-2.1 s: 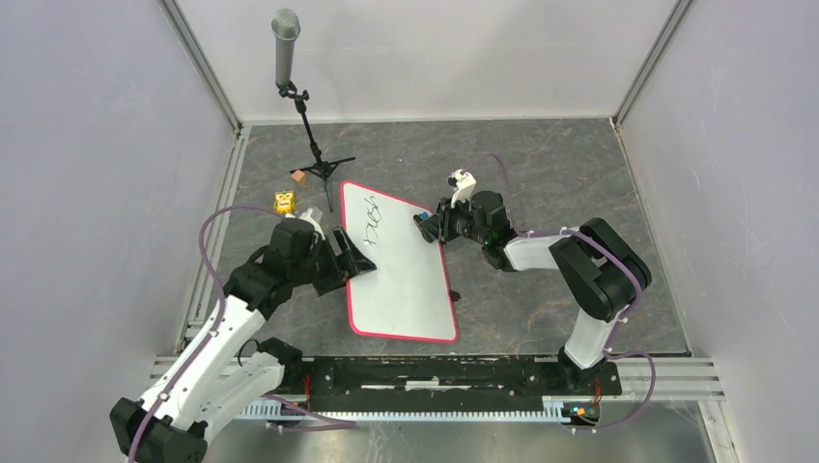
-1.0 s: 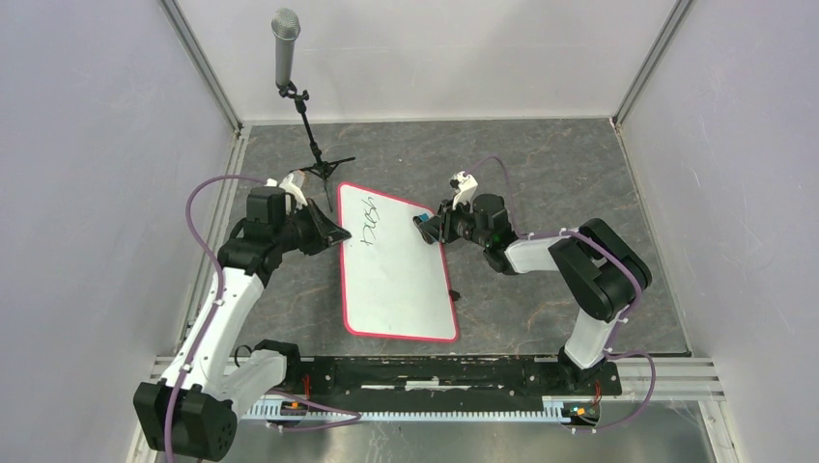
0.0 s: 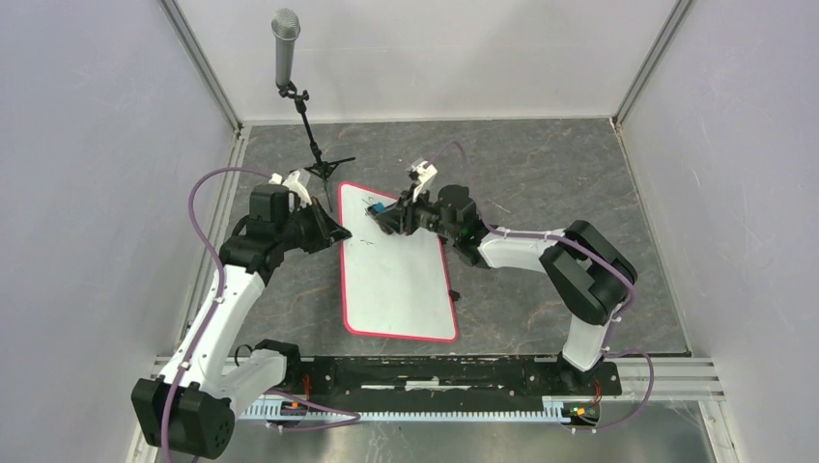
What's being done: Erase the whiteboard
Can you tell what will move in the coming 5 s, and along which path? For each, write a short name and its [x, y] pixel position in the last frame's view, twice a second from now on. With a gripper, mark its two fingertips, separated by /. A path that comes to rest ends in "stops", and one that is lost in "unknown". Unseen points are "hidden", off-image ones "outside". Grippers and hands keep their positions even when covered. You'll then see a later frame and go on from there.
blue and black eraser: [381, 215] [380, 227] [366, 244] [397, 229] [368, 252] [359, 227] [358, 204] [385, 200] [396, 205] [416, 213] [422, 220]
robot's right gripper: [378, 214]/[383, 210] [389, 217]/[393, 212] [364, 246]/[366, 238] [395, 228]/[399, 223] [366, 255]/[367, 247] [405, 229]/[408, 226] [347, 203]/[351, 199] [382, 199]/[388, 196] [366, 200]/[371, 196] [416, 212]/[421, 210] [424, 218]/[429, 217]

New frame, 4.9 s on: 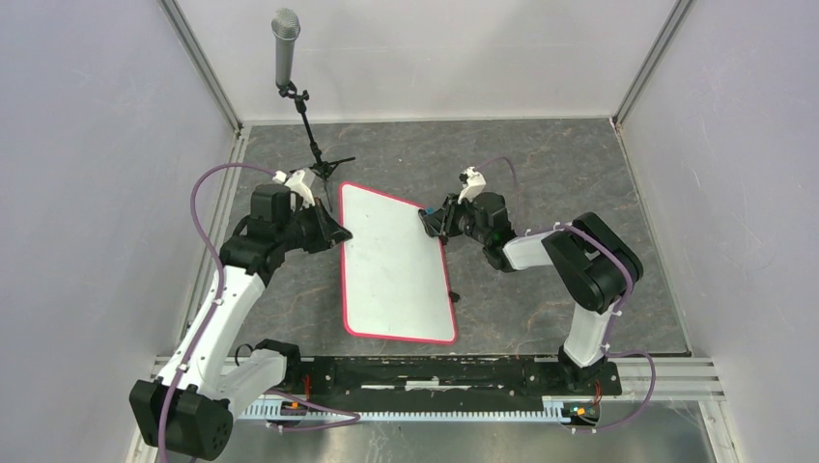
blue and black eraser: [430, 220] [382, 221] [408, 227] [376, 245] [362, 253] [363, 254] [367, 273] [408, 283] [432, 294] [422, 304] [493, 269]
robot's left gripper: [348, 235]/[348, 235] [346, 237]/[347, 237] [347, 236]/[348, 236] [344, 238]/[345, 237] [343, 237]/[343, 236] [345, 236]/[345, 236] [346, 237]/[346, 237] [347, 236]/[348, 235] [347, 234]/[348, 233] [345, 233]/[347, 232] [326, 229]/[353, 222]
robot's right gripper: [426, 217]/[431, 216] [356, 223]/[360, 219] [418, 220]/[423, 219] [366, 254]/[370, 249] [360, 251]/[364, 245] [360, 251]/[364, 245] [352, 288]/[355, 280] [402, 308]/[405, 301] [432, 292]/[437, 288] [411, 303]/[415, 297] [504, 274]/[511, 272]

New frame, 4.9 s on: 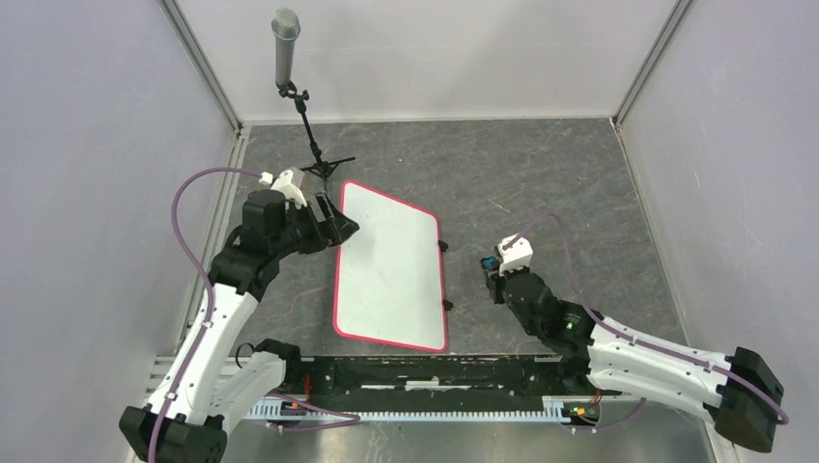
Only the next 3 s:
blue and black eraser: [493, 269] hidden hidden hidden hidden hidden [523, 284]
robot's left gripper: [330, 233]/[356, 225] [302, 224]/[333, 220] [301, 200]/[328, 198] [302, 212]/[328, 210] [328, 220]/[350, 220] [328, 214]/[351, 217] [233, 189]/[266, 207]
robot's right gripper: [487, 268]/[494, 265] [502, 294]/[524, 287] [501, 249]/[542, 239] [491, 290]/[526, 275] [485, 286]/[516, 273] [503, 250]/[539, 232] [617, 190]/[678, 176]

